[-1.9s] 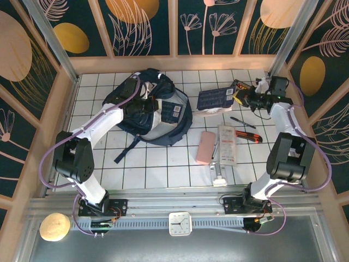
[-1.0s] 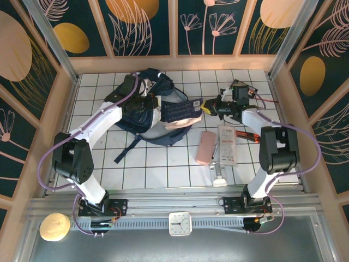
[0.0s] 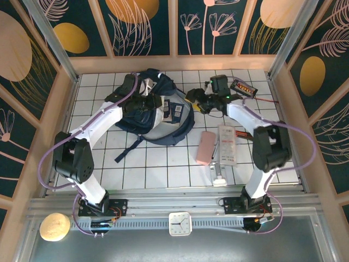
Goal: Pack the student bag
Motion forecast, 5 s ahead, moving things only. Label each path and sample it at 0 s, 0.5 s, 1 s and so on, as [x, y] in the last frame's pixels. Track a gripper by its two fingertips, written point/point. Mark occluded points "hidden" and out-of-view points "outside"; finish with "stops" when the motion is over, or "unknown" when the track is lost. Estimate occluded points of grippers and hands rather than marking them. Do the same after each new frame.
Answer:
navy blue backpack: [152, 109] [150, 108] [148, 106] [150, 104] [155, 103] [162, 100] [163, 98] [159, 97] [158, 97] [157, 100] [153, 104]
robot's left gripper: [158, 103]/[161, 103] [130, 117]/[146, 108] [119, 135]/[128, 121] [121, 129]/[126, 118] [135, 120]/[136, 119] [147, 105]/[147, 105] [148, 97]/[148, 96] [145, 94]/[145, 94] [144, 97]/[144, 97] [142, 100]/[142, 99] [131, 108]/[131, 108]
robot's right gripper: [185, 99]/[192, 106] [177, 125]/[188, 130] [176, 133]/[179, 134] [187, 122]/[187, 123] [186, 115]/[196, 121] [173, 125]/[185, 128] [170, 123]/[178, 128] [172, 109]/[176, 114] [174, 115]/[174, 115] [182, 117]/[182, 117] [194, 124]/[194, 124]

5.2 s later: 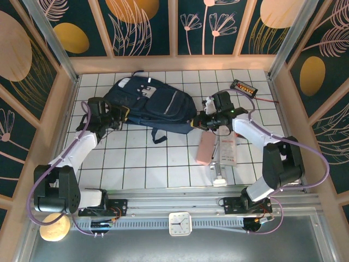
navy blue backpack: [151, 105] [150, 104] [153, 105] [157, 107] [160, 108] [158, 107] [156, 105] [155, 105] [154, 105] [152, 107] [150, 109]
robot's left gripper: [127, 112]/[127, 111] [120, 115]/[129, 106] [128, 116]/[148, 116] [127, 132]/[142, 122] [159, 142]/[166, 127] [166, 139]/[166, 137] [159, 134]/[159, 134] [157, 134]/[157, 134] [153, 133]/[153, 133] [151, 132]/[151, 132] [139, 135]/[139, 135]
robot's right gripper: [193, 125]/[193, 125] [183, 125]/[183, 125] [179, 126]/[179, 126] [178, 120]/[182, 120] [194, 117]/[201, 119] [188, 122]/[194, 124] [182, 122]/[189, 119] [171, 132]/[178, 128] [176, 130]/[176, 130] [184, 121]/[184, 121] [191, 109]/[191, 109]

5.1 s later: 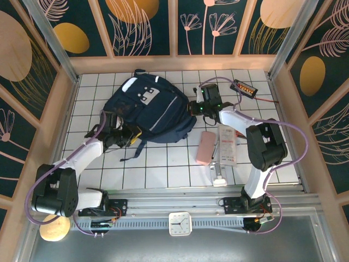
navy blue backpack: [149, 109] [147, 112] [145, 112] [144, 116] [142, 117] [141, 118] [141, 123] [141, 129] [142, 131] [143, 128] [144, 125]
robot's left gripper: [136, 137]/[140, 133] [158, 119]/[173, 121] [166, 121]/[171, 122] [161, 123]/[161, 123] [158, 118]/[159, 118] [157, 110]/[157, 110] [167, 127]/[167, 127] [145, 141]/[162, 147] [122, 167]/[128, 153] [111, 130]/[118, 119] [109, 113]/[128, 112]
robot's right gripper: [189, 107]/[189, 107] [182, 105]/[182, 105] [175, 104]/[175, 104] [177, 96]/[177, 96] [182, 92]/[182, 92] [171, 87]/[172, 87] [195, 90]/[200, 97] [177, 96]/[185, 100] [172, 109]/[178, 111] [175, 122]/[178, 124] [178, 105]/[186, 108]

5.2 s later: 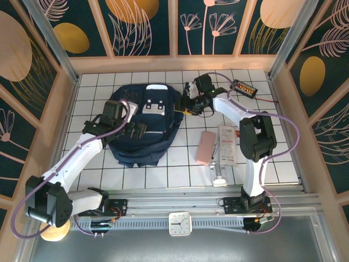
navy blue backpack: [144, 123] [143, 123] [141, 115] [139, 118] [138, 124] [137, 126] [138, 126] [139, 125] [141, 126] stops
robot's left gripper: [123, 119]/[141, 126] [142, 129]/[152, 144] [152, 127]/[152, 127] [145, 126]/[145, 126] [143, 125]/[143, 125] [142, 123]/[142, 123] [143, 120]/[143, 120] [146, 121]/[146, 121] [152, 123]/[152, 123] stops
robot's right gripper: [175, 109]/[183, 112] [176, 113]/[183, 116] [175, 114]/[182, 117] [173, 109]/[177, 102] [167, 120]/[167, 112] [165, 120]/[165, 115] [169, 121]/[169, 121] [169, 119]/[169, 119] [167, 129]/[167, 129] [176, 111]/[181, 110] [170, 119]/[173, 114]

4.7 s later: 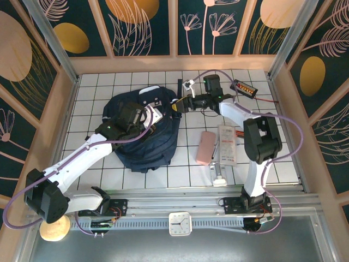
navy blue backpack: [142, 127] [142, 127] [141, 127] [141, 127] [141, 126] [143, 126] [145, 125] [150, 124] stops
robot's left gripper: [152, 125]/[152, 125] [151, 126]/[151, 126] [151, 126]/[151, 126] [150, 126]/[150, 126] [152, 124]/[152, 124] [157, 122]/[157, 122] [160, 120]/[160, 120] [166, 117]/[166, 117] [166, 117]/[166, 117] [162, 118]/[162, 118] [163, 115]/[163, 115]
robot's right gripper: [173, 107]/[177, 104] [169, 126]/[171, 120] [168, 124]/[169, 120] [169, 121]/[169, 121] [168, 132]/[168, 132] [168, 131]/[168, 131] [172, 130]/[172, 130] [177, 130]/[177, 130] [171, 134]/[172, 134] [169, 134]/[169, 134] [175, 126]/[184, 124]

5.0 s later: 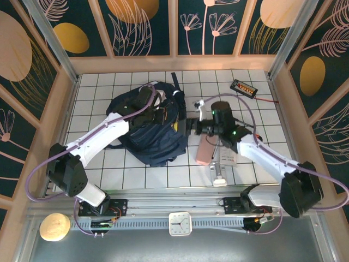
navy blue backpack: [149, 123] [150, 124] [149, 124] [142, 120] [141, 116] [141, 117] [141, 117] [141, 117] [143, 117] [148, 118] [150, 115]
robot's left gripper: [163, 115]/[163, 115] [163, 117]/[163, 117] [160, 117]/[160, 117] [140, 114]/[158, 109] [144, 134]/[155, 126] [147, 123]/[156, 118] [149, 124]/[156, 121] [151, 126]/[153, 125] [149, 128]/[149, 128] [128, 136]/[128, 136] [119, 129]/[119, 129]
robot's right gripper: [175, 126]/[184, 125] [171, 112]/[178, 118] [165, 112]/[165, 112] [155, 107]/[155, 108] [153, 103]/[154, 103] [151, 105]/[152, 105] [151, 105]/[152, 105] [151, 105]/[152, 106] [154, 106]/[155, 106] [172, 102]/[172, 102] [169, 103]/[170, 104]

